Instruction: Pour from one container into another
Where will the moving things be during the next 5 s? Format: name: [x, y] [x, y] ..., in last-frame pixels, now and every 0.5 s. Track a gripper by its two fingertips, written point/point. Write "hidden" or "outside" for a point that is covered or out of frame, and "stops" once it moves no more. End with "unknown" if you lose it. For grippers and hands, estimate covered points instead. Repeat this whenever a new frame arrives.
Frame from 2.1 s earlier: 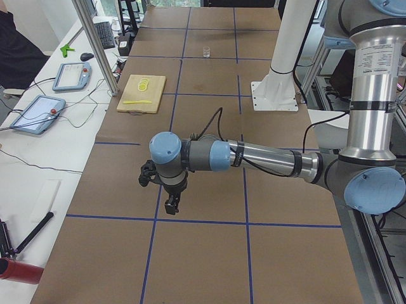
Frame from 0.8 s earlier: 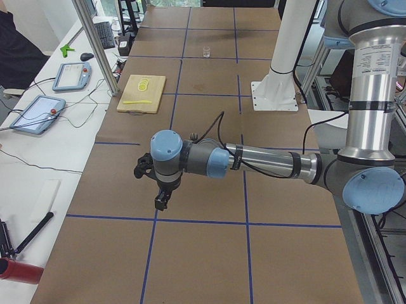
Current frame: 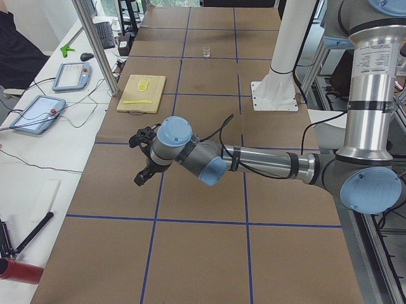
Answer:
robot's left gripper: [142, 182]/[160, 168] [151, 155]/[168, 142] [165, 133]/[177, 119] [173, 124]/[182, 110] [181, 129]/[186, 116] [184, 134]/[187, 120] [186, 139]/[189, 124] [189, 142]/[191, 128] [190, 144]/[193, 131] [191, 146]/[194, 133] [190, 148]/[193, 135]

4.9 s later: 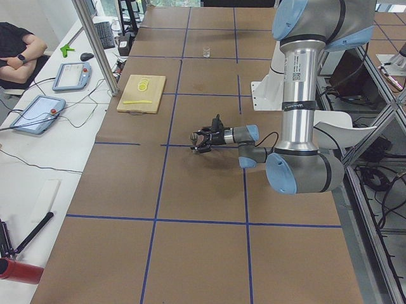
steel jigger: [194, 143] [194, 143] [194, 143] [194, 143] [194, 143] [194, 143] [194, 143] [194, 141] [195, 133] [197, 125] [201, 111]
robot's left gripper: [191, 148]/[193, 135] [190, 148]/[193, 136] [190, 150]/[193, 138] [190, 150]/[192, 141] [190, 148]/[192, 141] [191, 148]/[192, 141] [191, 147]/[193, 141] [191, 145]/[192, 142] [191, 138]/[192, 135] [194, 129]/[195, 126] [199, 116]/[201, 114]

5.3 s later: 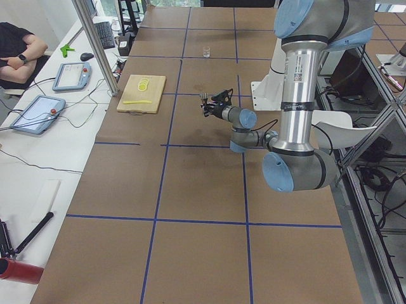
robot's left gripper: [202, 106]/[204, 105] [200, 94]/[203, 94] [191, 89]/[195, 90] [193, 81]/[196, 81] [200, 74]/[203, 73] stops
robot's right gripper: [200, 2]/outside [200, 1]/outside [200, 1]/outside [200, 1]/outside [200, 1]/outside outside [194, 6]/[195, 2] [197, 26]/[199, 20] [199, 41]/[202, 34] [200, 47]/[202, 40] [201, 47]/[203, 40]

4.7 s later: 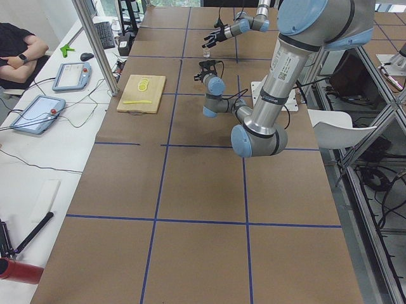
robot's right gripper: [200, 47]/[202, 40] [201, 48]/[203, 41] [203, 50]/[204, 42] [203, 53]/[205, 45] [203, 54]/[204, 47] [203, 55]/[204, 48] [202, 55]/[203, 49] [202, 55]/[203, 51] [201, 53]/[202, 49] [198, 49]/[199, 44] [197, 49]/[197, 43]

